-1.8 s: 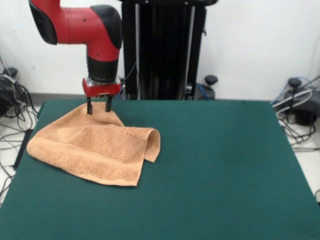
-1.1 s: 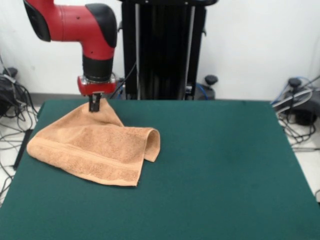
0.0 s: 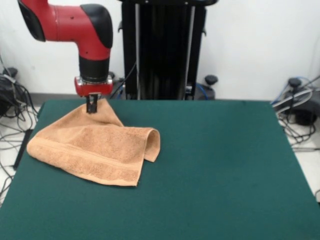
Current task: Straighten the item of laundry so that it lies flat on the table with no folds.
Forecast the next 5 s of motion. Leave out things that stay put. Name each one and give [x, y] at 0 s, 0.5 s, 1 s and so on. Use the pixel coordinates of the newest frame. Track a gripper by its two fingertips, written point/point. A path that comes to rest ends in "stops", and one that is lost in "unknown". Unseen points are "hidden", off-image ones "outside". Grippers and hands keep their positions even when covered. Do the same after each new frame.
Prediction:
gripper: [94, 113]/[94, 113] [92, 107]/[92, 107] [85, 90]/[85, 90] [89, 92]/[89, 92] [90, 95]/[90, 95] [97, 98]/[96, 98] [112, 99]/[95, 100] [120, 106]/[104, 107] [142, 120]/[126, 123] [146, 124]/[130, 126] [139, 128]/[123, 130]

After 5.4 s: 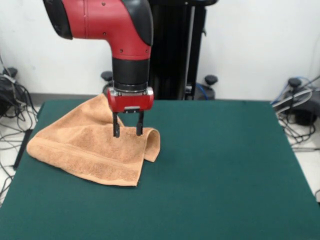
gripper: [139, 135]/[122, 137] [137, 144]/[120, 145] [131, 169]/[114, 170] [135, 174]/[119, 175] [147, 174]/[131, 175] [137, 180]/[121, 180] [117, 181]/[102, 181] [115, 176]/[100, 176] [106, 172]/[91, 170] [104, 143]/[88, 140] [114, 129]/[99, 125]

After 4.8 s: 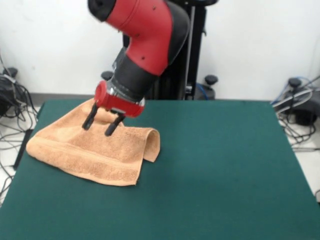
gripper: [108, 133]/[92, 129] [119, 130]/[104, 125] [137, 135]/[122, 130] [145, 136]/[131, 132] [144, 142]/[131, 138] [145, 142]/[132, 138] [147, 142]/[134, 137] [152, 144]/[140, 139] [148, 144]/[136, 140] [133, 147]/[121, 142] [131, 149]/[119, 144]

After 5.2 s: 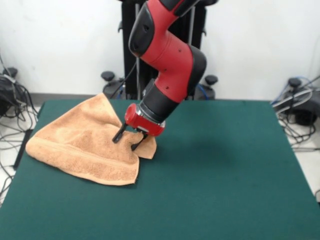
gripper: [131, 149]/[119, 144] [131, 149]/[119, 144] [131, 146]/[119, 141] [132, 142]/[120, 136] [133, 144]/[121, 138] [130, 149]/[118, 143] [128, 152]/[116, 146] [127, 149]/[116, 143] [128, 137]/[116, 131] [129, 136]/[117, 130] [134, 137]/[121, 131]

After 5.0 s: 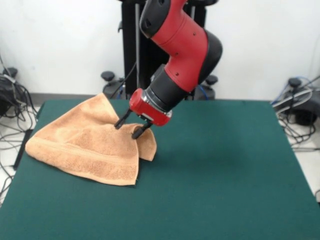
gripper: [133, 137]/[121, 131] [139, 138]/[127, 131] [141, 136]/[129, 130] [144, 135]/[132, 130] [139, 135]/[128, 129] [133, 134]/[122, 128] [131, 133]/[121, 128] [132, 133]/[121, 128] [128, 132]/[121, 129] [122, 131]/[122, 131] [125, 130]/[125, 130]

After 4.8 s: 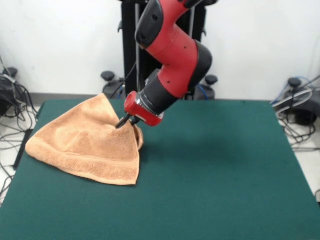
orange towel: [91, 141] [92, 140] [96, 137] [109, 135] [142, 121] [168, 93] [166, 85] [147, 104] [151, 140] [143, 142] [147, 147]
gripper: [122, 132]/[122, 132] [130, 125]/[130, 125] [133, 118]/[133, 118] [140, 105]/[140, 105] [151, 78]/[151, 78] [170, 34]/[170, 34] [166, 10]/[166, 10] [153, 35]/[153, 35] [153, 68]/[153, 68] [147, 80]/[147, 80] [143, 91]/[143, 91]

